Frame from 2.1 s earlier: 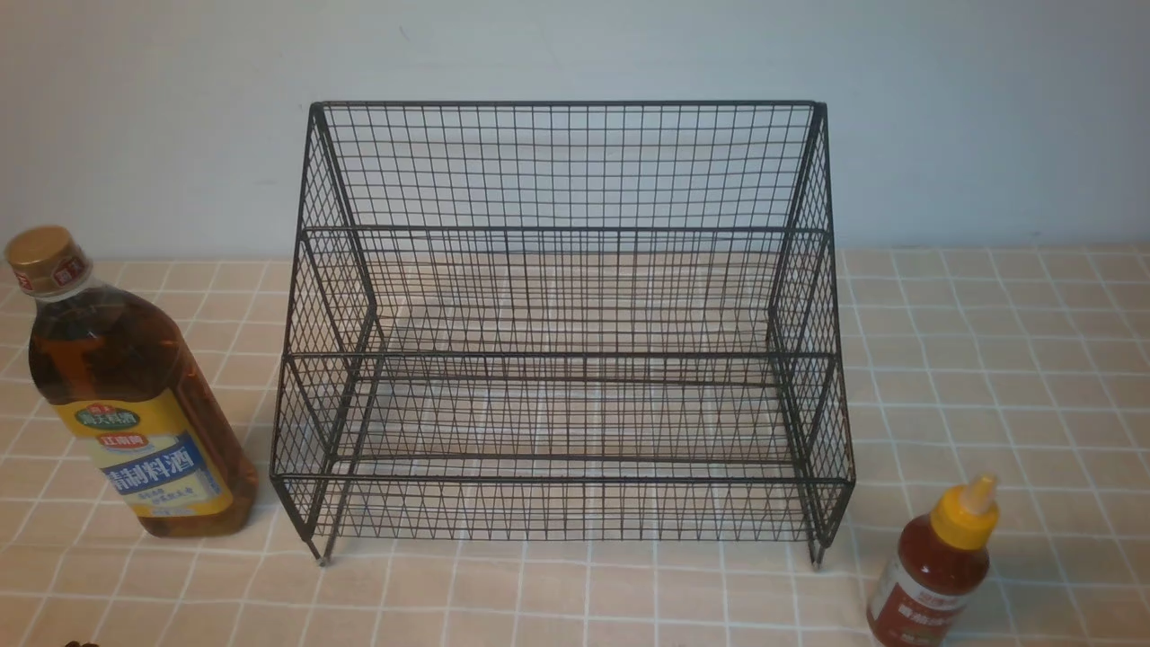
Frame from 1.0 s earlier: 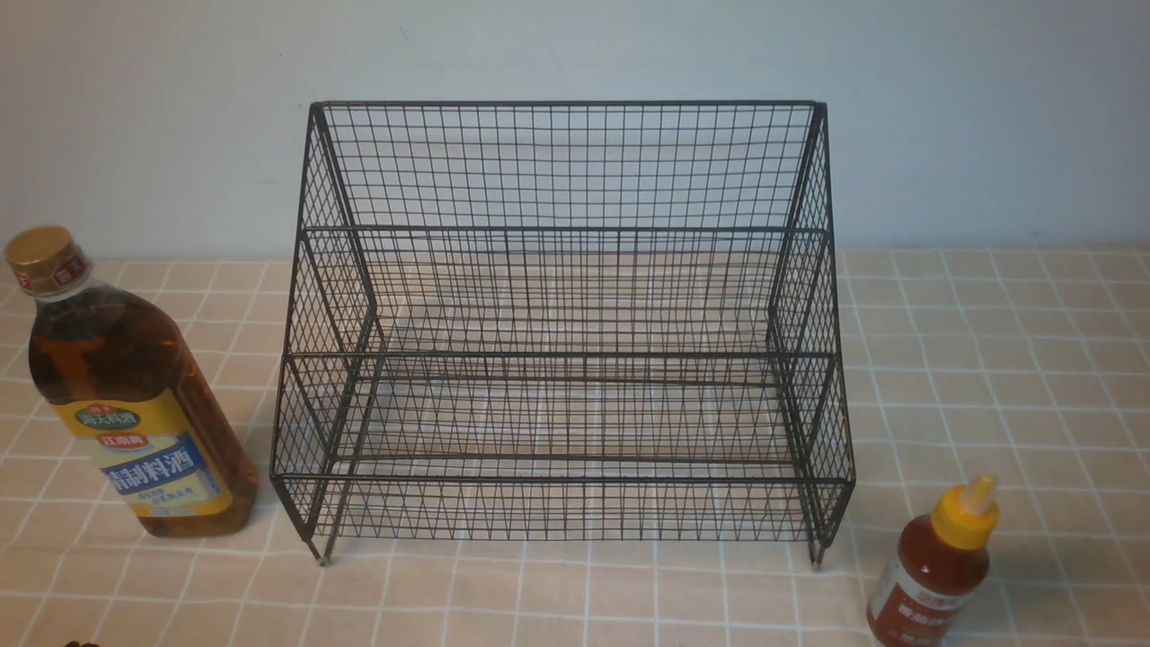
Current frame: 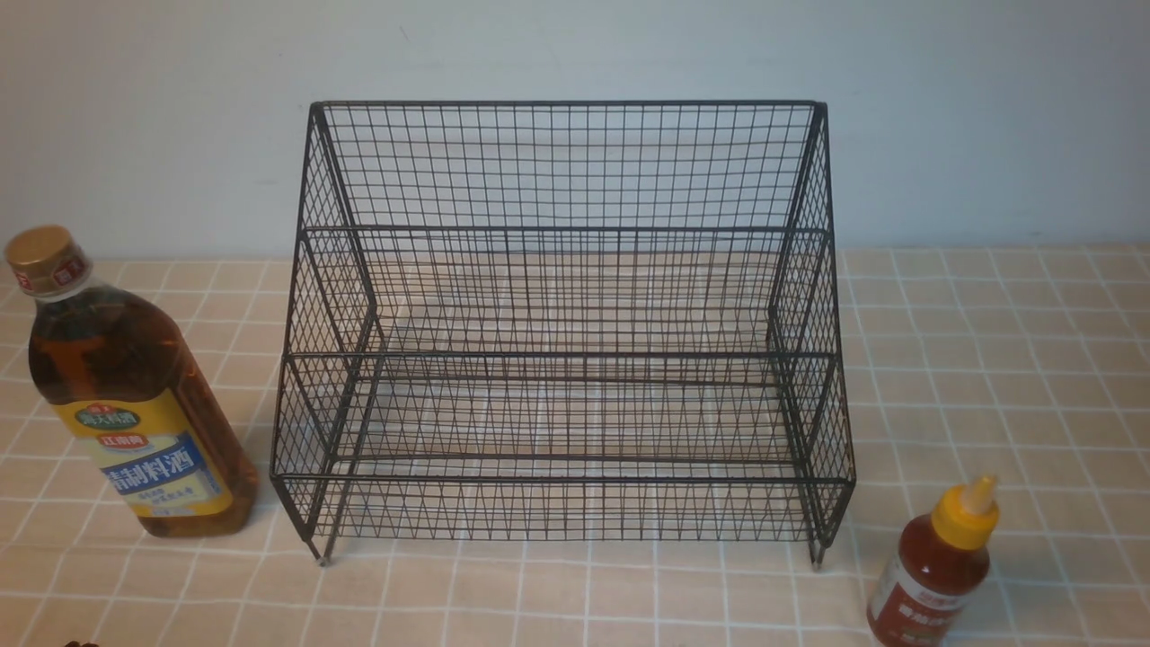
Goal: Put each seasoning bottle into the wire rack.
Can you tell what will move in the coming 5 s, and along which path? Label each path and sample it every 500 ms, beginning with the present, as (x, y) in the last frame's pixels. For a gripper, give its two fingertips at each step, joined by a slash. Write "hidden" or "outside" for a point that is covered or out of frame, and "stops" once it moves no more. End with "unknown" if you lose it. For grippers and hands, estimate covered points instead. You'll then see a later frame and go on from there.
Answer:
red sauce bottle with yellow cap: (933, 573) (933, 573) (926, 519) (910, 382) (853, 352) (780, 396) (760, 442) stops
robot's right gripper: outside (1024, 503)/(1094, 486) (929, 547)/(1009, 528) (986, 392)/(1037, 379) (828, 365)/(876, 344) (773, 361)/(818, 343) (739, 435)/(797, 411) (844, 226)/(922, 205) outside outside outside

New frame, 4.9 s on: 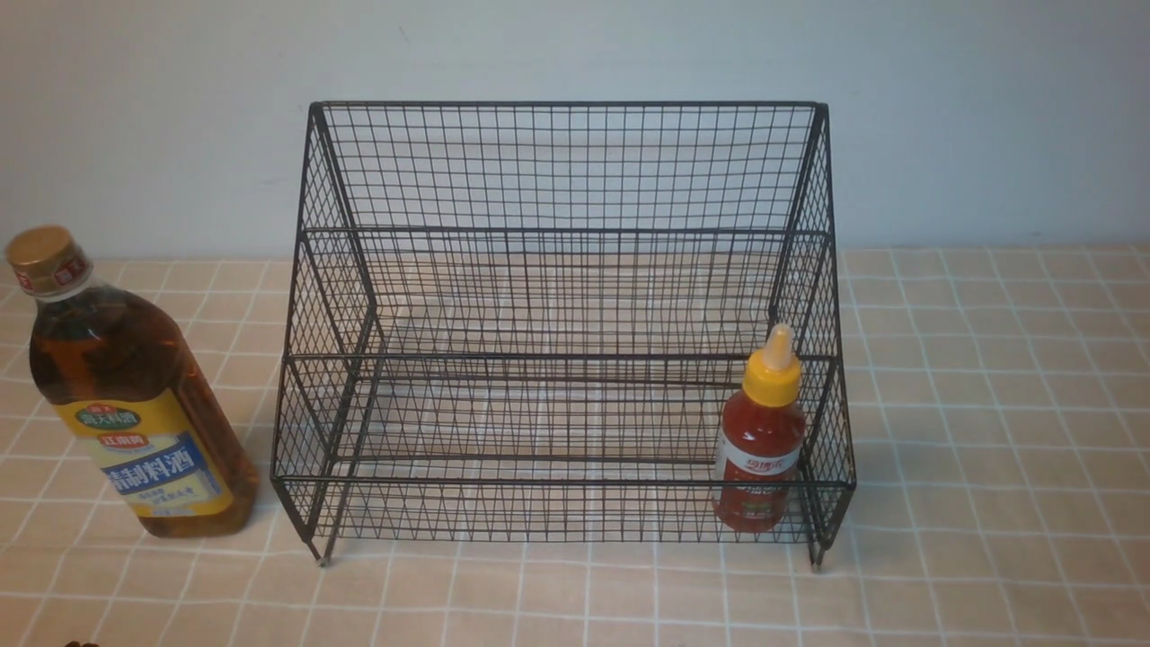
large amber cooking wine bottle: (135, 399) (135, 399) (135, 399) (135, 399) (135, 399) (135, 399) (135, 399) (135, 399) (76, 300) (40, 155) (183, 164)
robot's left gripper: outside outside outside outside outside outside outside/(66, 150) (36, 252)/(137, 241) outside/(47, 111) outside outside

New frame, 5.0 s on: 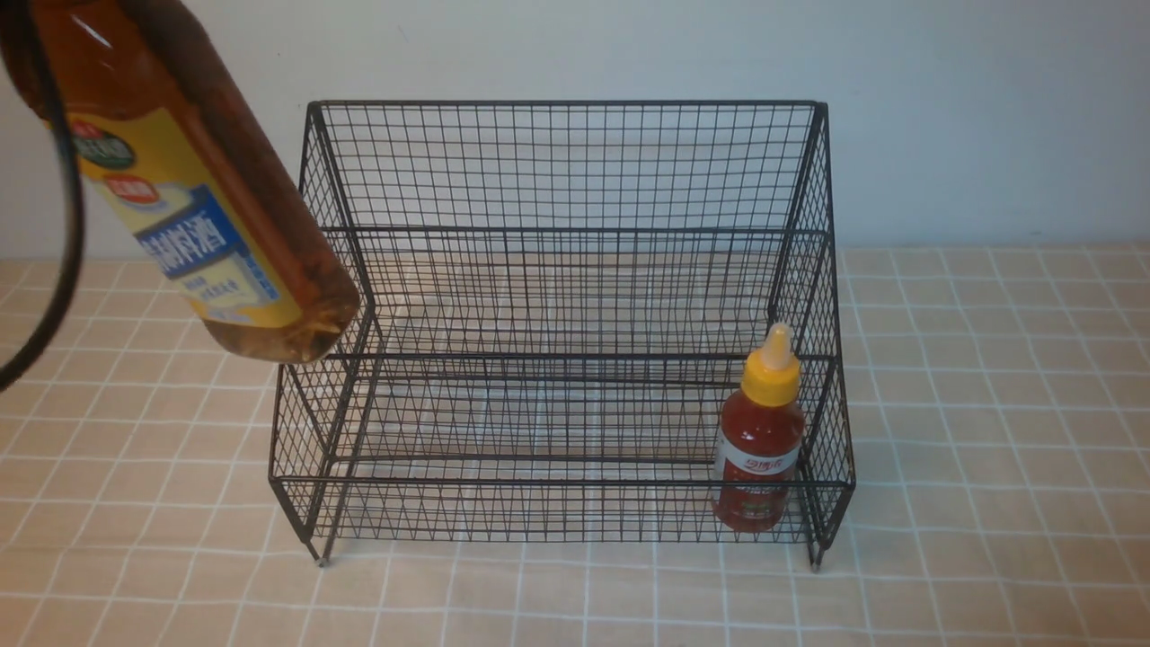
large amber cooking wine bottle: (183, 164) (255, 146) (299, 161) (320, 164) (318, 173) (323, 215) (342, 245) (365, 269) (383, 288) stops
robot's left gripper: outside outside outside outside outside outside (307, 71)/(358, 72) (307, 50)/(390, 66) outside outside outside

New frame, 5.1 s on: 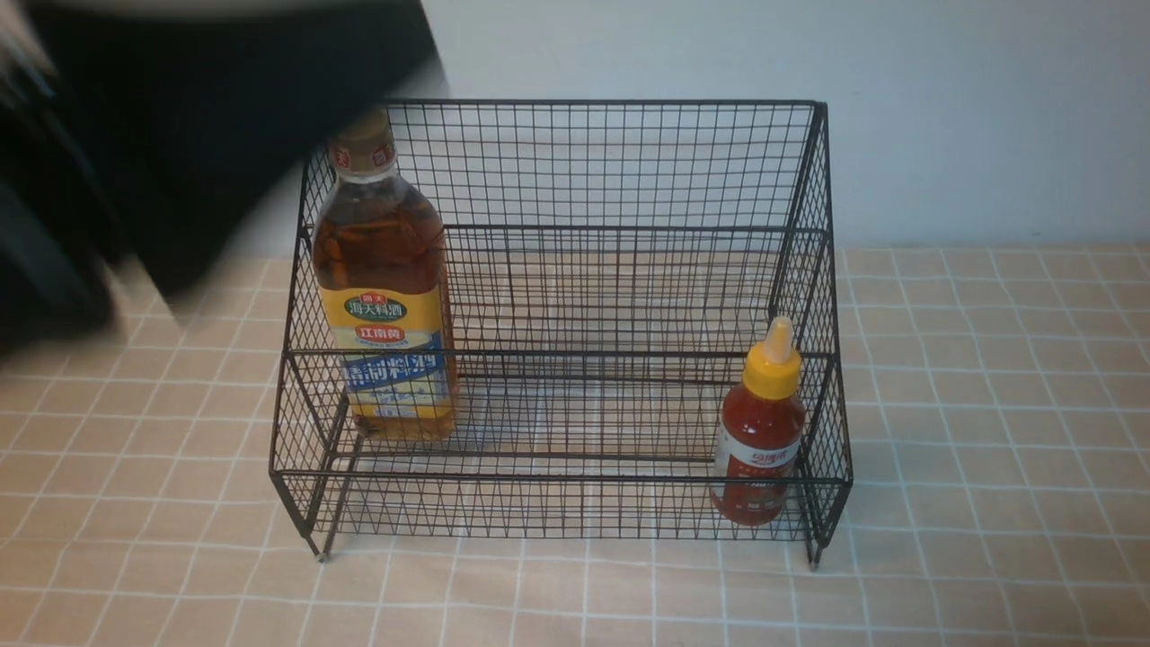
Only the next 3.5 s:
robot's left gripper: (420, 74)/(420, 74) (214, 426)/(214, 426) (33, 386)/(33, 386) outside (46, 620)/(46, 620) outside stops

